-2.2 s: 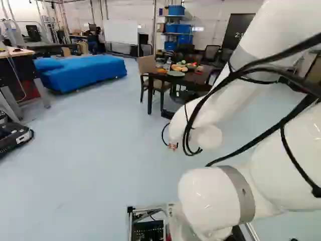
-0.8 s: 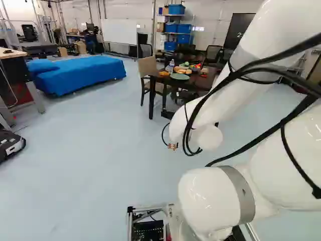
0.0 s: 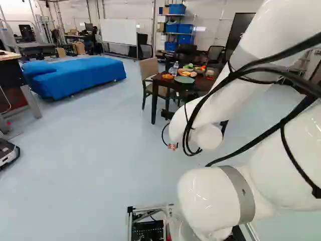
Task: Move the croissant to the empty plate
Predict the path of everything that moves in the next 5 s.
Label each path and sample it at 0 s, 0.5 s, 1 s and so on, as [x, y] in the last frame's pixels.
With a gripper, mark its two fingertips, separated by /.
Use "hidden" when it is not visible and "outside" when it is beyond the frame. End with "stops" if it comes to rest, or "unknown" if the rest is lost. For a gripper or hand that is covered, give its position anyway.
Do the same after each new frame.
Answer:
orange croissant: [168, 76] [170, 79] [173, 81] [174, 84] [169, 86] [163, 89] [156, 92] [154, 96] [157, 100] [160, 105] [162, 107]

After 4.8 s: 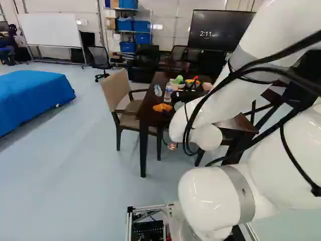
robot's right gripper: [167, 111]/[188, 111] [167, 111]/[188, 111] [167, 111]/[188, 110] [166, 103]/[188, 103] [164, 98]/[184, 98] [161, 98]/[181, 97] [160, 98]/[179, 98] [158, 98]/[177, 98] [156, 98]/[175, 99] stops

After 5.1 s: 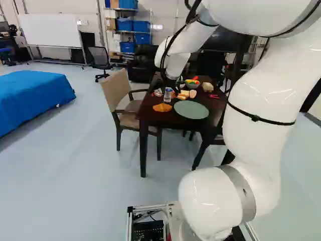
robot's right gripper: [155, 96]/[174, 99] [155, 95]/[174, 100] [156, 93]/[173, 102] [157, 92]/[172, 104] [158, 91]/[170, 105] [159, 92]/[171, 105] [158, 94]/[171, 108] [159, 96]/[172, 109] [161, 98]/[174, 111] [161, 98]/[174, 111] [163, 98]/[171, 112]

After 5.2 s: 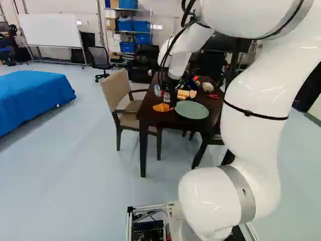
robot's right gripper: [164, 98]/[170, 112] [166, 98]/[167, 112] [167, 98]/[166, 112] [166, 97]/[166, 111] [166, 97]/[166, 111] [166, 98]/[166, 112] [166, 102]/[166, 116] [165, 104]/[165, 117] [165, 103]/[165, 117] [165, 105]/[165, 116] [165, 106]/[165, 116]

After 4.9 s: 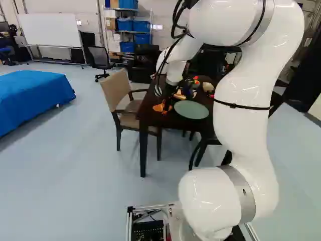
orange croissant: [162, 107] [162, 108] [162, 108] [162, 108] [162, 106] [165, 101] [172, 97] [180, 96] [185, 99] [186, 103] [186, 106]
robot's right gripper: [165, 106]/[165, 116] [165, 107]/[165, 115] [165, 108]/[165, 115] [165, 108]/[165, 115] [165, 105]/[165, 112] [167, 100]/[167, 107] [174, 95]/[174, 102] [182, 95]/[181, 102] [189, 97]/[187, 104] [188, 102]/[187, 108] [188, 103]/[187, 110]

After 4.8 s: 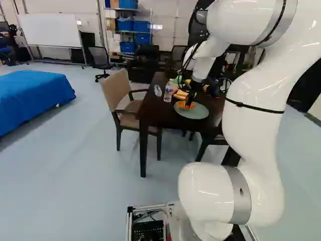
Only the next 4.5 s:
robot's right gripper: [188, 104]/[187, 110] [189, 99]/[187, 112] [190, 95]/[187, 109] [189, 93]/[187, 107] [186, 96]/[184, 111] [182, 98]/[180, 115] [176, 98]/[180, 115] [171, 97]/[180, 112] [167, 96]/[181, 111] [168, 97]/[184, 111]

